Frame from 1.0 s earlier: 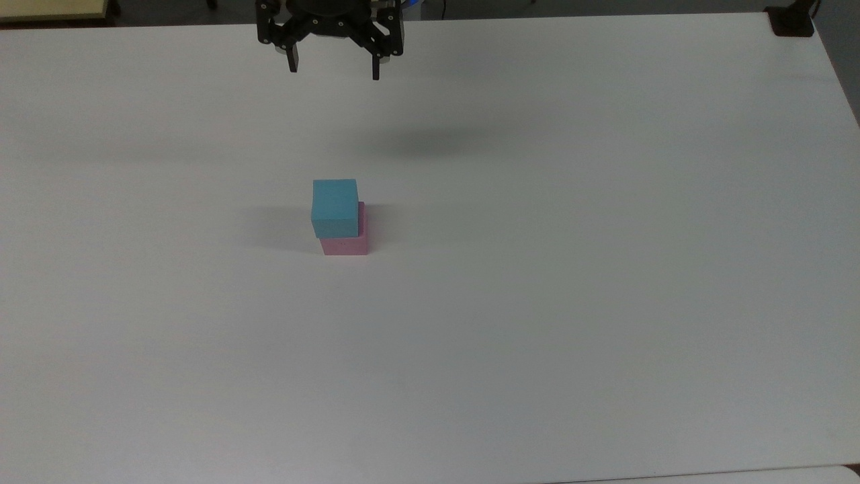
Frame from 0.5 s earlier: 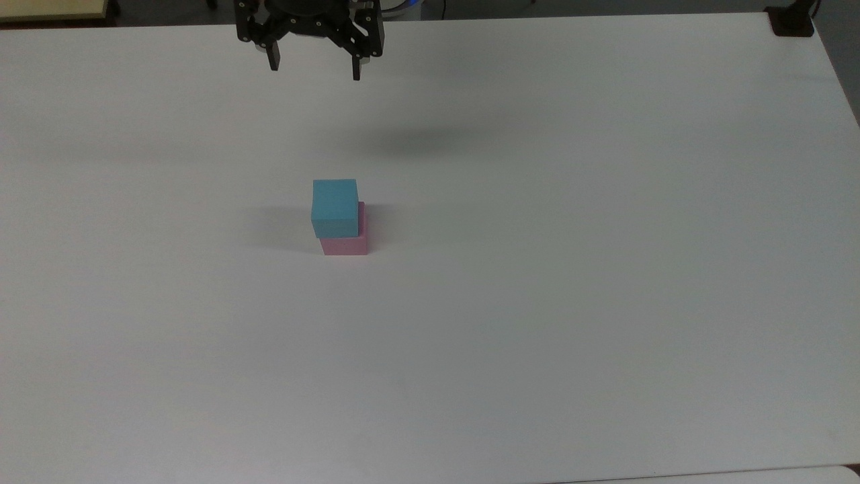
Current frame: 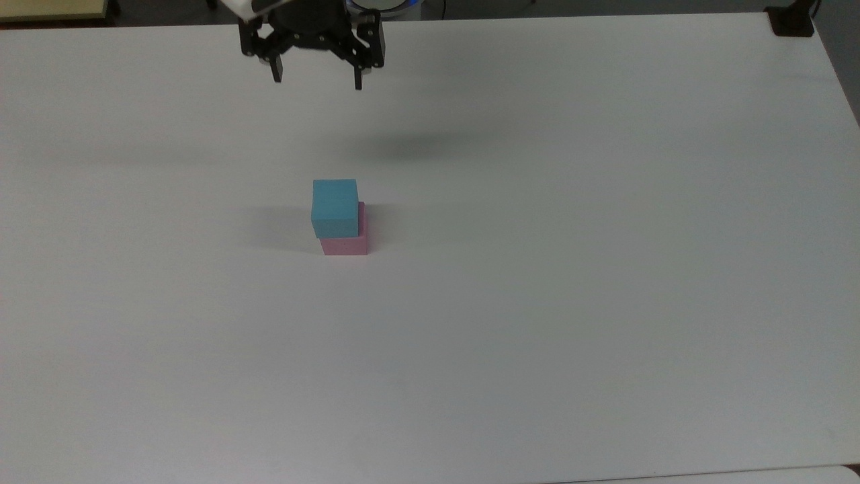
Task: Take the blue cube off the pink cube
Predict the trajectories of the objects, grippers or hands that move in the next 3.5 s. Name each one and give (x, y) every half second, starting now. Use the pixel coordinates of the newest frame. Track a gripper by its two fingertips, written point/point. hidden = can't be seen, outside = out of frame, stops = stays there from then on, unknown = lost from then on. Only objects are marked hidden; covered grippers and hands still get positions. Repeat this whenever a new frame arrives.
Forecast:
blue cube: (335, 208) (335, 208) (338, 209) (358, 212) (461, 203) (490, 217) stops
gripper: (282, 79)/(356, 88) (291, 171)/(356, 177) (303, 195)/(364, 200) (332, 202)/(369, 203) (444, 198)/(480, 197) (467, 211)/(512, 211) (414, 143)/(481, 150) (350, 74)/(424, 82)

